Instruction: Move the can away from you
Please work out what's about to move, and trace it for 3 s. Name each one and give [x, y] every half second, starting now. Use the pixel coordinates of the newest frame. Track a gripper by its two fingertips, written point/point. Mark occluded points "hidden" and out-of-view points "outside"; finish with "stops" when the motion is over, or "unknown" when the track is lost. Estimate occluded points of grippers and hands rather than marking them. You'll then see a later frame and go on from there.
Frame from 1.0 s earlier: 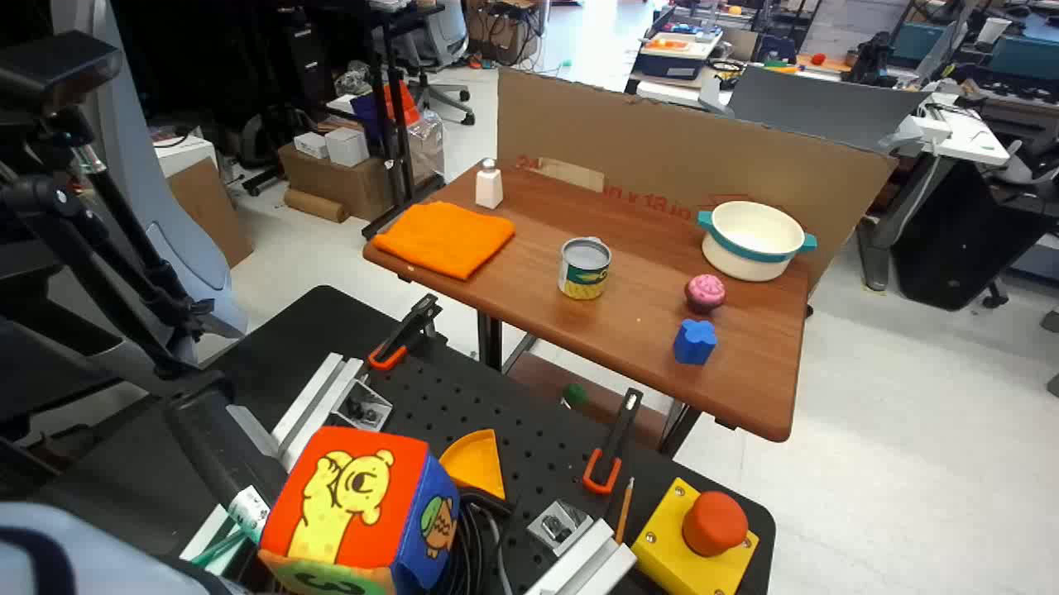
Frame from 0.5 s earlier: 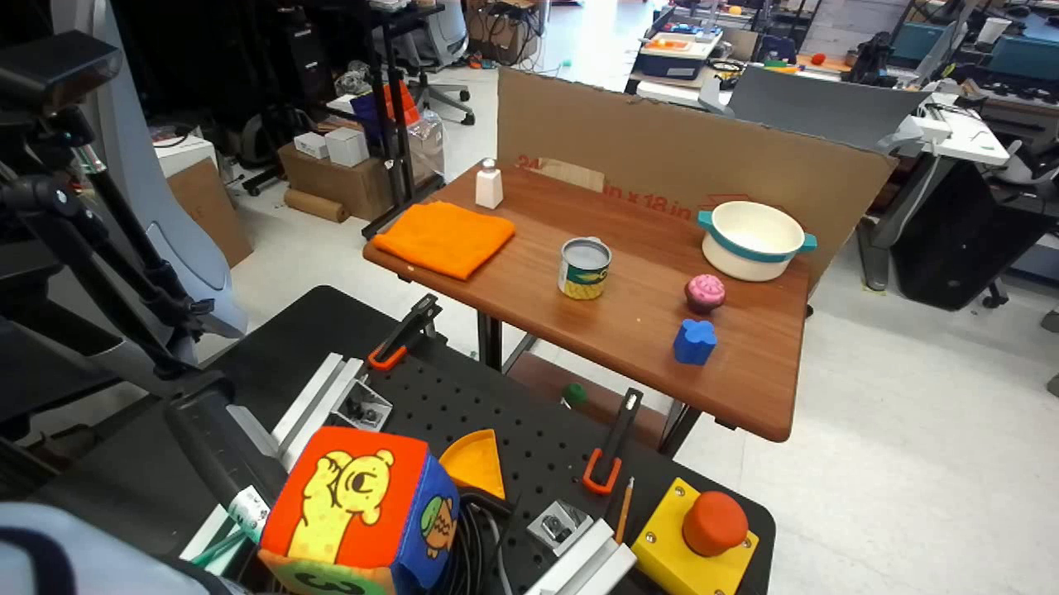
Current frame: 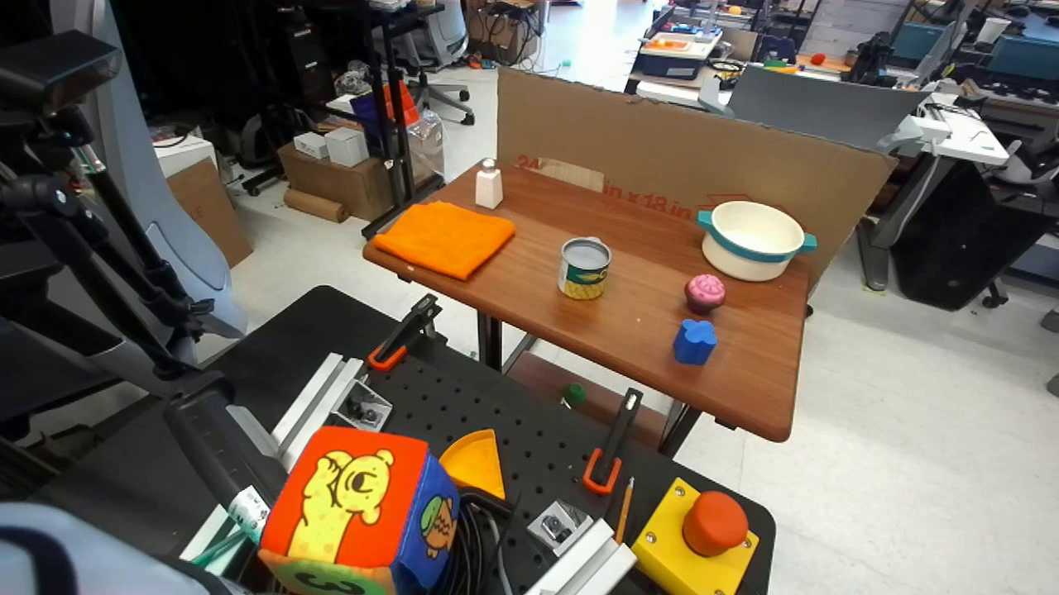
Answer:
yellow and green tin can: [584, 268] [584, 268] [584, 268] [584, 268] [584, 268] [590, 264] [614, 246]
robot gripper: outside outside [587, 155]/[683, 183] [576, 224]/[656, 248] [551, 276]/[629, 297] [558, 275]/[629, 293] [582, 236]/[645, 255]

